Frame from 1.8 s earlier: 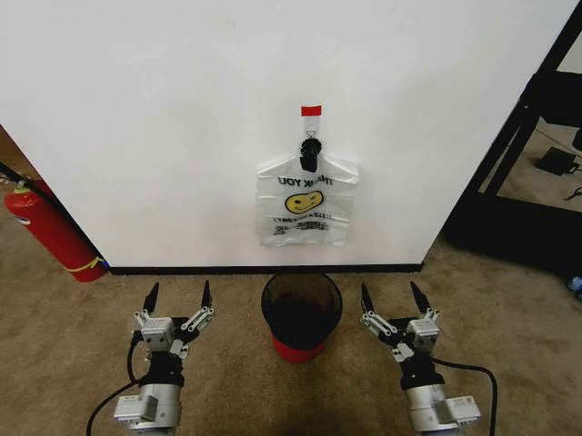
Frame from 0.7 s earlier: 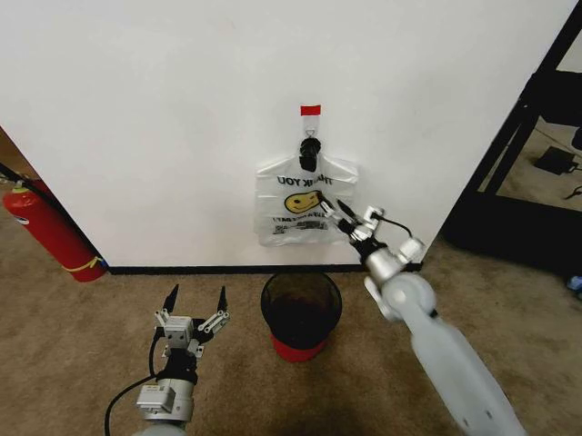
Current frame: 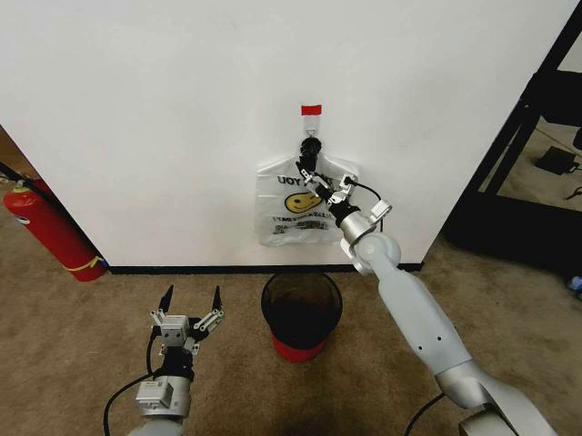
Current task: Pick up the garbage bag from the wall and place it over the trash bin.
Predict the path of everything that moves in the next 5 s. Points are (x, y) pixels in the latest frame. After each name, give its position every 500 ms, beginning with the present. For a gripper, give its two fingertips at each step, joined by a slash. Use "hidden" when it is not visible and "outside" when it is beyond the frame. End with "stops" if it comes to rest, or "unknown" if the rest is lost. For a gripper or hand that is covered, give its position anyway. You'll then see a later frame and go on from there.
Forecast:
translucent smiley plastic bag with blue handles: (306, 202) (306, 202) (305, 202) (301, 202) (302, 203) (305, 205) (306, 211) (310, 225) (316, 231) (318, 236) (318, 239)
robot's left gripper: (173, 287)/(215, 287) (171, 287)/(213, 286) (170, 286)/(213, 286) (169, 278)/(213, 278) (165, 279)/(210, 277) (168, 280)/(212, 278) (171, 278)/(214, 277) (174, 276)/(216, 275) (179, 273)/(221, 272) stops
robot's right gripper: (316, 171)/(301, 162) (315, 165)/(301, 155) (316, 161)/(309, 155) (306, 165)/(306, 164) (307, 170)/(307, 170) (310, 181)/(309, 181) (313, 210)/(313, 210) (321, 237)/(321, 237) (327, 271)/(326, 271) (324, 284)/(324, 284) (320, 298)/(320, 298)

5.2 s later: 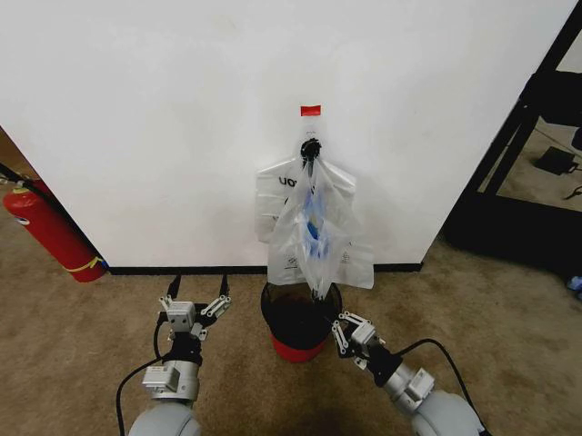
translucent smiley plastic bag with blue handles: (318, 240) (317, 243) (311, 243) (321, 231) (322, 225) (323, 226) (323, 227) (322, 229) (315, 228) stops
robot's left gripper: (181, 274)/(223, 273) (181, 277)/(223, 276) (181, 275)/(223, 275) (212, 225)/(255, 235) (289, 189)/(329, 206) (309, 201)/(337, 220) (320, 213)/(330, 219) (323, 209)/(323, 210) (312, 209)/(312, 209) (314, 216)/(314, 216) (324, 219)/(324, 219)
robot's right gripper: (320, 303)/(320, 304) (318, 317)/(318, 317) (320, 306)/(320, 306) (336, 270)/(336, 270) (339, 261)/(339, 261) (342, 266)/(342, 266) (345, 266)/(345, 266) (345, 265)/(344, 265) (356, 258)/(341, 272) (382, 217)/(349, 243) (392, 217)/(361, 235)

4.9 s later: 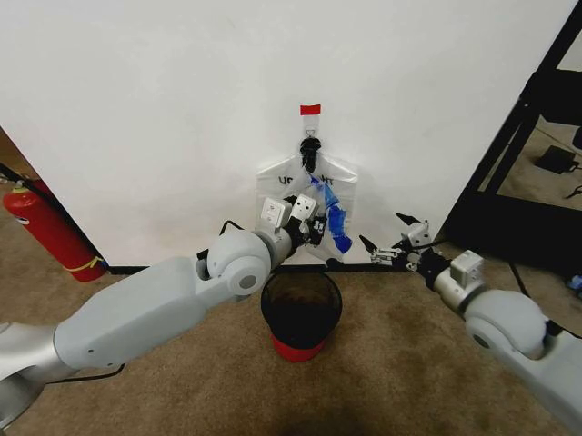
translucent smiley plastic bag with blue handles: (312, 225) (315, 226) (315, 227) (315, 229) (313, 239) (307, 256) (309, 244) (313, 248) (313, 267) (306, 273) (306, 283)
robot's left gripper: (324, 219)/(324, 219) (326, 219)/(326, 219) (328, 220)/(328, 220) (327, 220)/(327, 220) (319, 235)/(320, 235) (311, 265)/(311, 265) (306, 223)/(306, 223) (302, 199)/(302, 199) (269, 208)/(269, 208) (262, 244)/(262, 244) (265, 286)/(265, 286)
robot's right gripper: (395, 215)/(363, 235) (367, 219)/(339, 236) (349, 227)/(334, 238) (341, 234)/(340, 236) (348, 238)/(348, 238) (340, 259)/(340, 259) (347, 226)/(347, 226) (353, 202)/(353, 202) (346, 212)/(346, 212) (338, 237)/(338, 237) (332, 271)/(332, 271)

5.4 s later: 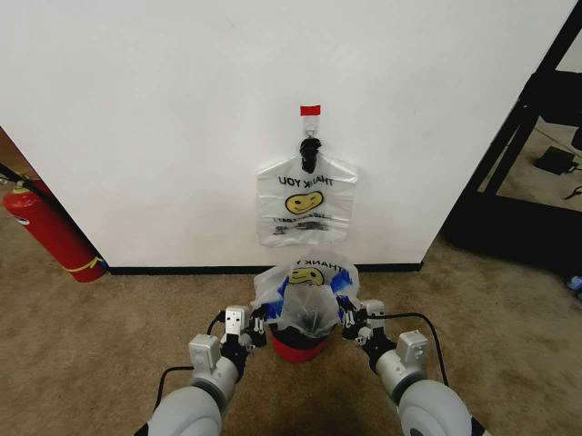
translucent smiley plastic bag with blue handles: (306, 291) (308, 314) (307, 314) (307, 316) (307, 318) (308, 318) (308, 319) (309, 316) (311, 314) (312, 319) (313, 321)
robot's left gripper: (264, 305)/(265, 305) (266, 331)/(266, 331) (268, 340)/(268, 340) (268, 341)/(268, 341) (272, 349)/(272, 349) (272, 347)/(272, 347) (270, 344)/(270, 344) (270, 341)/(279, 343) (263, 337)/(291, 346) (254, 347)/(292, 359) (245, 305)/(285, 312)
robot's right gripper: (338, 296)/(338, 296) (346, 312)/(346, 312) (349, 307)/(349, 307) (352, 312)/(352, 312) (348, 315)/(348, 315) (347, 314)/(347, 314) (351, 312)/(351, 312) (354, 308)/(352, 308) (370, 303)/(351, 308) (377, 310)/(344, 321) (378, 301)/(344, 314)

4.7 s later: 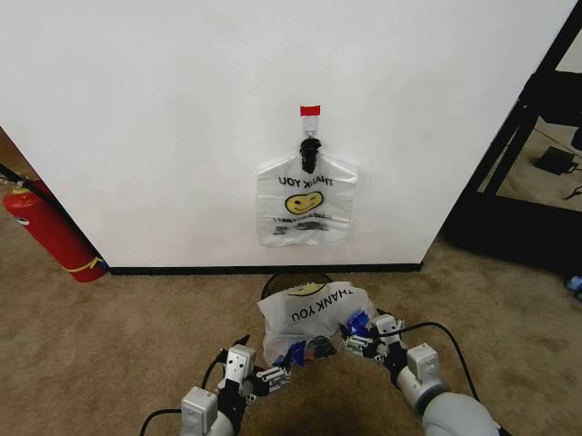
translucent smiley plastic bag with blue handles: (313, 321) (313, 321) (313, 321) (313, 321) (313, 321) (324, 315) (335, 302) (326, 297) (327, 296) (325, 301) (325, 305)
robot's left gripper: (250, 338)/(289, 349) (246, 277)/(282, 284) (275, 258)/(302, 268) (274, 254)/(295, 271) (289, 263)/(304, 279) (292, 270)/(296, 275) (283, 268)/(284, 269) (269, 275)/(270, 275) (267, 276)/(268, 276) (270, 296)/(271, 296) (266, 297)/(269, 297)
robot's right gripper: (376, 310)/(343, 322) (406, 277)/(369, 286) (426, 297)/(386, 305) (440, 293)/(398, 298) (443, 289)/(400, 294) (439, 290)/(397, 294) (436, 290)/(393, 295) (430, 290)/(388, 294) (428, 292)/(387, 296) (424, 298)/(383, 302) (421, 299)/(381, 303)

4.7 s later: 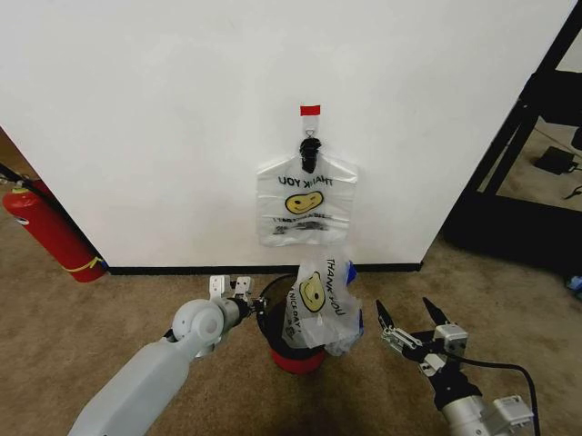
robot's left gripper: (267, 299)/(268, 299) (266, 293)/(274, 293) (243, 261)/(269, 265) (210, 264)/(246, 268) (222, 299)/(258, 302) (228, 299)/(264, 303) (230, 296)/(266, 298) (228, 292)/(264, 294) (230, 291)/(265, 292) (234, 288)/(268, 290) (243, 291)/(278, 293)
robot's right gripper: (422, 299)/(382, 302) (420, 298)/(380, 302) (427, 289)/(388, 293) (463, 277)/(421, 282) (453, 276)/(424, 301) (392, 276)/(376, 303) (379, 276)/(368, 303) (363, 279)/(351, 306) (345, 265)/(332, 294) (318, 259)/(306, 288) (343, 260)/(329, 290)

